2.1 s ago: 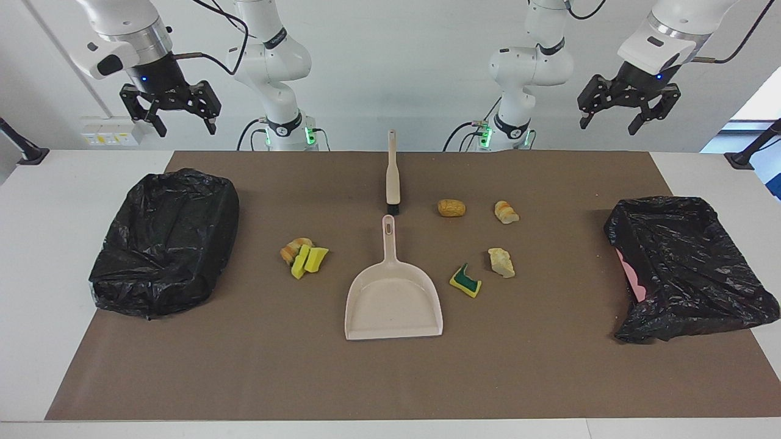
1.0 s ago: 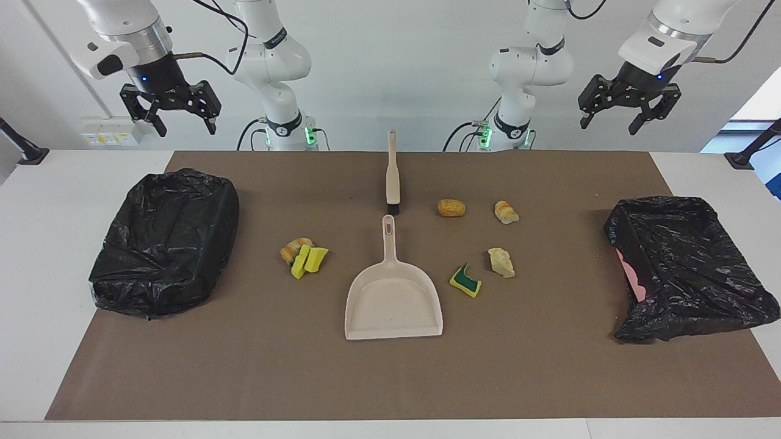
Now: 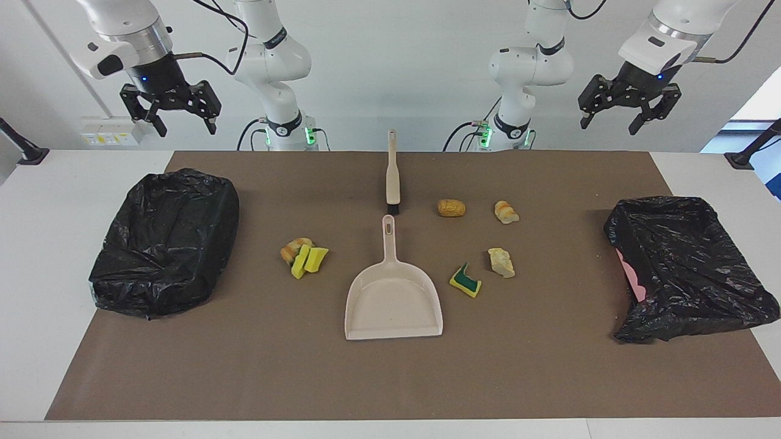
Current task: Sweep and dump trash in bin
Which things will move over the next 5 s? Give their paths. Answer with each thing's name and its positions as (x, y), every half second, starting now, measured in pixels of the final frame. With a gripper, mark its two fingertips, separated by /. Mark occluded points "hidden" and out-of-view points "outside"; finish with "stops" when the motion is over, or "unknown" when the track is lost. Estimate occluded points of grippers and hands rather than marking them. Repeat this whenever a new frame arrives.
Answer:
robot's left gripper: (586, 125)/(631, 130) (586, 125)/(631, 130) (586, 125)/(631, 130) (586, 125)/(631, 130) (582, 124)/(628, 130) (559, 118)/(605, 126) (506, 105)/(547, 113) (435, 121)/(472, 126) (404, 129)/(437, 134) (379, 143)/(408, 147) (376, 147)/(403, 150)
robot's right gripper: (165, 134)/(211, 132) (165, 134)/(211, 132) (165, 134)/(211, 132) (165, 134)/(211, 132) (166, 134)/(211, 132) (174, 144)/(219, 142) (195, 187)/(240, 183) (245, 234)/(287, 230) (302, 258)/(340, 253) (333, 258)/(370, 253) (350, 253)/(386, 248)

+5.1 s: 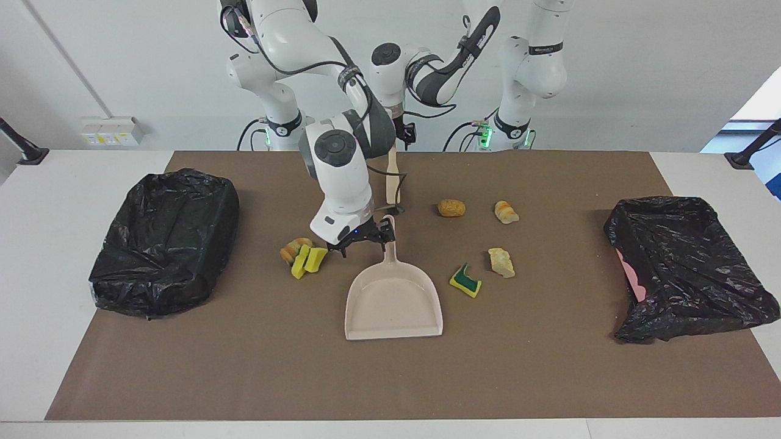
beige dustpan: (393, 293) (393, 293) (394, 293) (397, 294) (386, 283) (372, 264) (384, 241) (389, 236) stops
beige hand brush with black bristles: (393, 176) (393, 176) (398, 173) (411, 165) (437, 163) (471, 166) (506, 173) (511, 185) (496, 198) (477, 196) (462, 185)
small striped croissant: (505, 212) (505, 212) (505, 212) (505, 212) (505, 212) (505, 212) (505, 212) (505, 212) (493, 220) (478, 223) (467, 222)
robot's left gripper: (377, 148)/(403, 150) (382, 152)/(398, 153) (392, 150)/(400, 150) (413, 135)/(421, 135) (440, 135)/(448, 132) (454, 141)/(461, 137) (479, 153)/(485, 148) (478, 172)/(485, 167) (463, 179)/(470, 176) (446, 171)/(453, 168) (434, 168)/(439, 163)
robot's right gripper: (358, 251)/(393, 245) (374, 248)/(407, 241) (377, 248)/(397, 244) (366, 251)/(376, 246) (320, 250)/(328, 241) (320, 245)/(323, 234) (337, 240)/(338, 230) (343, 235)/(344, 225) stops

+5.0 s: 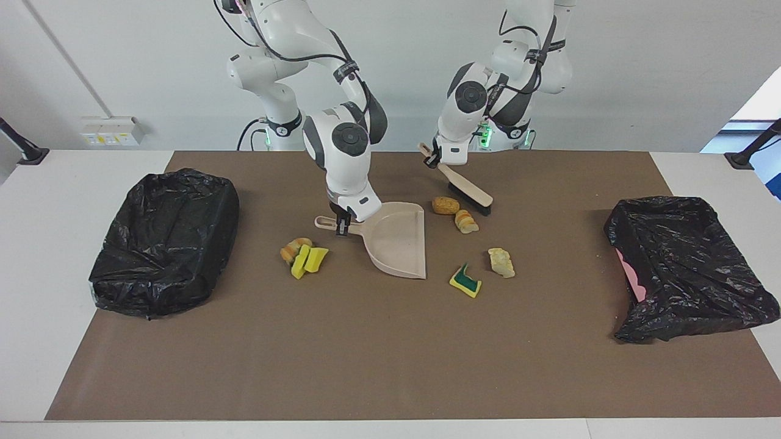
beige hand brush with black bristles: (461, 184) (455, 191) (453, 199) (453, 204) (444, 204) (425, 205) (426, 212) (482, 233) (524, 248) (528, 257) (492, 253)
brown oval bread roll: (445, 205) (445, 207) (443, 212) (440, 217) (432, 220) (399, 222) (380, 223) (380, 225) (382, 226) stops
small striped croissant: (466, 222) (467, 224) (466, 232) (462, 242) (452, 247) (444, 251) stops
pale bread chunk: (502, 262) (502, 262) (502, 262) (502, 262) (502, 262) (502, 262) (502, 262) (502, 262) (502, 262) (502, 262) (475, 256)
robot's left gripper: (432, 167)/(438, 162) (420, 176)/(425, 171) (424, 186)/(430, 182) (426, 185)/(433, 181) (424, 183)/(430, 181) (396, 181)/(403, 179) (407, 188)/(415, 187) (469, 203)/(477, 202) (521, 218)/(530, 217) (512, 225)/(521, 226) (472, 216)/(481, 218)

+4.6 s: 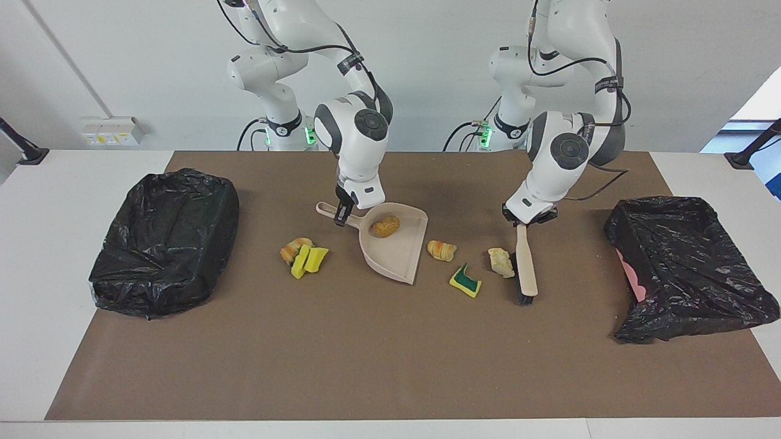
beige dustpan: (387, 237) (388, 237) (388, 237) (387, 237) (381, 239) (341, 235) (257, 219) (194, 204) (151, 193) (136, 199) (131, 197)
beige hand brush with black bristles: (525, 259) (477, 249) (419, 224) (424, 212) (434, 200) (427, 183) (410, 168) stops
brown oval bread roll: (386, 227) (386, 228) (382, 223) (379, 224) (373, 224) (334, 220) (255, 202) (194, 187) (150, 177) (133, 184) (173, 190)
small striped croissant: (441, 250) (437, 249) (388, 239) (385, 240) (379, 241) (340, 237) (259, 221) (198, 206) (154, 195) (139, 201) (172, 208)
pale bread chunk: (502, 262) (462, 252) (405, 227) (405, 227) (401, 229) (367, 223) (290, 207) (228, 191) (185, 181) (173, 188) (200, 197)
green and yellow sponge piece: (465, 282) (450, 279) (386, 258) (386, 258) (380, 259) (340, 256) (255, 242) (190, 226) (145, 215) (137, 221) (155, 222)
robot's left gripper: (504, 225)/(513, 226) (459, 211)/(467, 213) (423, 192)/(431, 195) (426, 177)/(434, 180) (429, 166)/(438, 166) (409, 147)/(417, 146) (402, 146)/(410, 145) (397, 147)/(409, 145) (392, 154)/(422, 155) (430, 171)/(466, 173) (494, 156)/(536, 160)
robot's right gripper: (341, 224)/(346, 216) (341, 224)/(346, 215) (341, 224)/(346, 215) (341, 224)/(345, 215) (325, 224)/(329, 216) (269, 218)/(276, 209) (181, 195)/(190, 186) (102, 175)/(112, 166) (70, 177)/(79, 167) (67, 180)/(74, 171) (74, 171)/(82, 162)

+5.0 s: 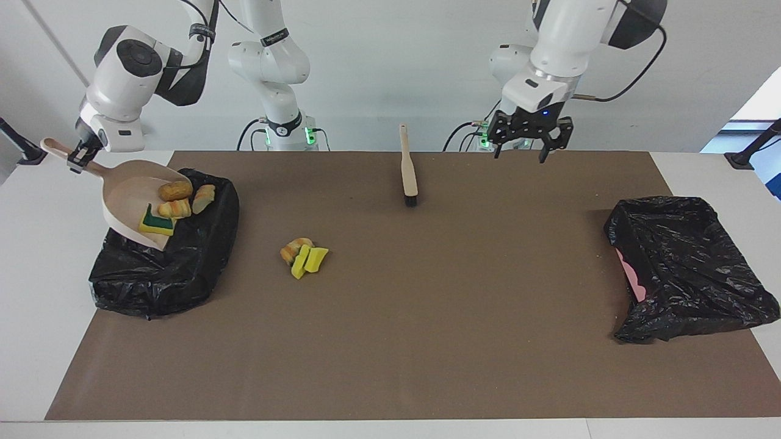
beige dustpan: (131, 196) (129, 192) (124, 180) (125, 176) (130, 174) (129, 168) (132, 152) (204, 166) (258, 193) (307, 222) (371, 255)
green and yellow sponge piece: (156, 222) (155, 219) (151, 210) (155, 205) (167, 205) (194, 223) stops
robot's left gripper: (502, 155)/(544, 158) (573, 133)/(618, 138) (601, 132)/(646, 139) (597, 119)/(642, 126) stops
robot's right gripper: (75, 170)/(82, 161) (70, 162)/(76, 153) (61, 152)/(67, 143) (62, 152)/(67, 142) (73, 151)/(76, 141) (67, 139)/(70, 129) (91, 116)/(98, 108) (171, 130)/(183, 125) (234, 151)/(247, 149) (313, 183)/(325, 182) (379, 215)/(391, 215)

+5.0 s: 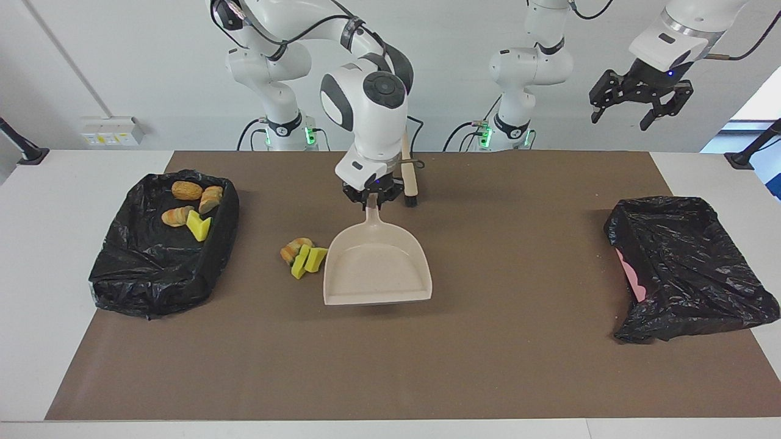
beige dustpan: (376, 257) (412, 280) (420, 285) stops
beige hand brush with black bristles: (409, 169) hidden hidden hidden hidden (409, 169) (409, 169) (409, 169) (409, 169) (409, 169) (393, 162)
robot's left gripper: (597, 119)/(643, 125) (597, 120)/(643, 126) (596, 120)/(642, 126) (596, 120)/(642, 126) (568, 138)/(614, 145) (500, 179)/(543, 183) (427, 215)/(466, 218) (403, 236)/(437, 238) (400, 239)/(430, 241) (409, 241)/(421, 242) (422, 230)/(433, 233)
robot's right gripper: (383, 217)/(395, 217) (413, 238)/(425, 238) (411, 241)/(423, 241) (395, 229)/(427, 230) (390, 170)/(424, 170) (384, 142)/(414, 139) (389, 141)/(416, 137) (390, 143)/(415, 139) (398, 144)/(406, 143) (392, 141)/(400, 139) (357, 131)/(366, 130)

